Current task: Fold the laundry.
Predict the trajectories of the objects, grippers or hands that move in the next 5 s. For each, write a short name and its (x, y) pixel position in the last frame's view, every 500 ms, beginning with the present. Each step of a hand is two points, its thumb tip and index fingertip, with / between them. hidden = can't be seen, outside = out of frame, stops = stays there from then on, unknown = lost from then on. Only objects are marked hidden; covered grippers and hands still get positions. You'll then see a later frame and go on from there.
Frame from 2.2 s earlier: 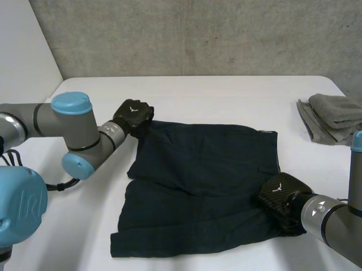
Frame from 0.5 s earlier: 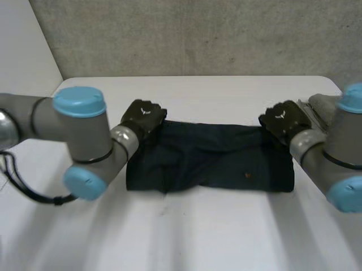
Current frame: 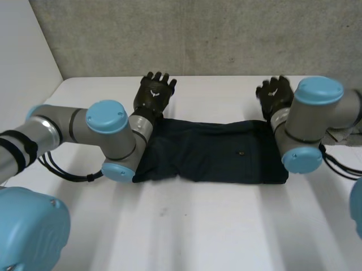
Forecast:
dark shorts: (212, 151) (212, 151) (218, 143) (214, 146) (214, 146) (229, 151) (243, 157) (255, 161) (255, 161) (261, 163) (262, 163)
left robot hand: (161, 118)/(175, 81) (150, 163)/(165, 121) (148, 168)/(159, 150) (145, 168)/(154, 148) (134, 158)/(150, 111) (140, 144)/(155, 94) (145, 130)/(160, 78) (151, 123)/(166, 69) (161, 144)/(178, 91) (158, 147)/(175, 93) (159, 144)/(176, 89)
right robot hand: (268, 121)/(258, 91) (248, 137)/(242, 117) (251, 139)/(245, 111) (270, 133)/(257, 115) (278, 166)/(271, 146) (261, 165)/(247, 140) (244, 164)/(223, 134) (246, 165)/(221, 132) (320, 169)/(307, 148) (273, 155)/(260, 130) (263, 145)/(247, 112)

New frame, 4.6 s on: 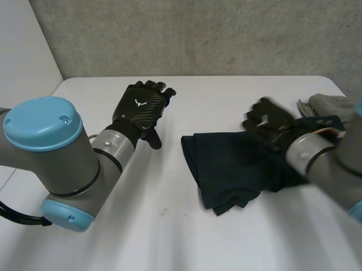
dark shorts: (262, 163) (262, 163) (264, 163) (264, 162) (255, 161) (241, 164) (232, 168) (232, 170) (232, 174) stops
left robot hand: (157, 146)/(174, 93) (159, 143)/(176, 88) (161, 151)/(178, 97) (159, 151)/(176, 99) (159, 150)/(175, 98) (160, 143)/(176, 89) (183, 141)/(200, 90) (212, 169)/(225, 125) (205, 188)/(216, 145) (200, 179)/(213, 135) (190, 180)/(203, 140)
right robot hand: (257, 151)/(244, 124) (264, 144)/(247, 109) (337, 156)/(327, 135) (345, 157)/(337, 139) (290, 156)/(280, 132) (235, 160)/(220, 127) (238, 158)/(223, 118) (263, 157)/(249, 118) (253, 172)/(235, 136) (254, 181)/(235, 146) (252, 182)/(236, 147)

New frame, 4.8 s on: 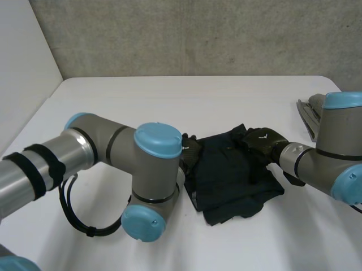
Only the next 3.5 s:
dark shorts: (232, 176) (228, 174) (224, 172) (220, 168) (230, 149) (274, 116) (300, 111) (321, 107)
left robot hand: (191, 183)/(200, 148) (189, 175)/(208, 128) (187, 167)/(215, 108) (185, 160)/(221, 91) (183, 159)/(218, 90) (181, 157)/(214, 89) (181, 162)/(214, 96) (182, 165)/(214, 101)
right robot hand: (254, 180)/(238, 144) (250, 185)/(234, 152) (246, 190)/(231, 160) (242, 190)/(227, 162) (248, 160)/(235, 136) (293, 119)/(282, 93) (329, 116)/(323, 84) (358, 113)/(356, 76)

